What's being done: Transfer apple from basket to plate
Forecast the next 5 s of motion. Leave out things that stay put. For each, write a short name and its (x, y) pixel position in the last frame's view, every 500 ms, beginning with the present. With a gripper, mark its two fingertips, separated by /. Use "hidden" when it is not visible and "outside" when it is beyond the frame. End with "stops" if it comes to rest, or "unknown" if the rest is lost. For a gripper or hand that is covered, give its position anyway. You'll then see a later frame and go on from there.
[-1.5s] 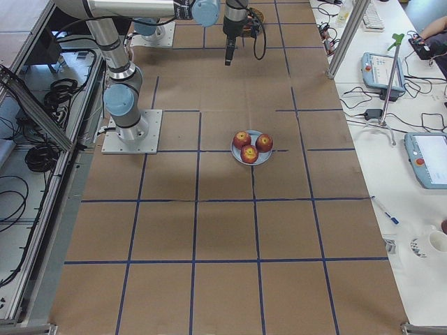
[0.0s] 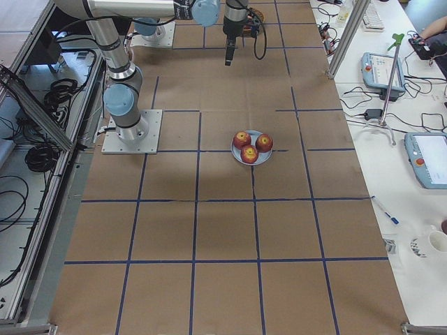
robot's left gripper: outside outside outside outside/(248, 3) (256, 4)/(249, 10) (253, 10)/(245, 15) (254, 16)/(246, 21) (253, 18)/(245, 23) (251, 21)/(244, 25) (250, 24)/(243, 28) (249, 24)/(244, 27)

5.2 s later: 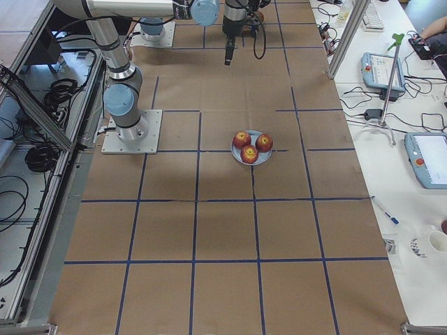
yellow-red apple: hidden hidden (246, 34) (244, 51) (244, 59) (244, 67) (244, 74) stops
robot's left gripper: (249, 22)/(245, 25) (250, 24)/(247, 28) (248, 38)/(246, 44) (245, 59)/(245, 65) (246, 70)/(246, 76) (245, 72)/(245, 78) (245, 71)/(245, 79) (246, 68)/(245, 78) (246, 55)/(245, 64) (242, 20)/(240, 29) outside

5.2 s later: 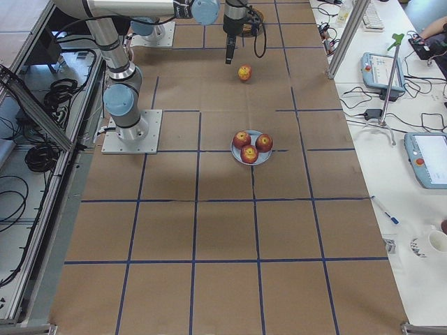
yellow-red apple: (244, 73) (244, 73) (244, 73) (244, 73) (244, 73) (245, 72) (247, 70) (248, 68) (250, 88) (251, 109) (248, 130)
robot's right gripper: (231, 49)/(229, 63) (238, 41)/(236, 54) (245, 41)/(243, 53) (245, 54)/(244, 65) (245, 64)/(246, 75) (245, 68)/(246, 79) (243, 72)/(244, 80) (248, 65)/(249, 71) (251, 71)/(252, 78) (249, 107)/(251, 117) (245, 129)/(246, 139)

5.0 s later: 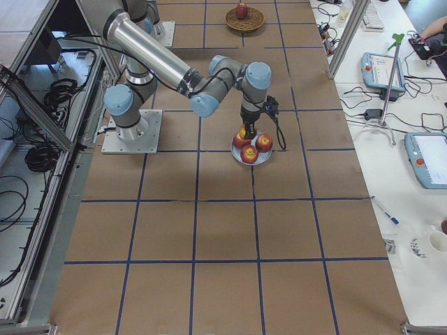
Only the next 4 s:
robot's right gripper: (244, 130)/(246, 140) (245, 134)/(246, 144) (247, 135)/(249, 145) (251, 132)/(254, 145) (257, 109)/(262, 125) (242, 73)/(244, 88) (226, 57)/(226, 71) (222, 52)/(221, 66) (226, 51)/(224, 65)

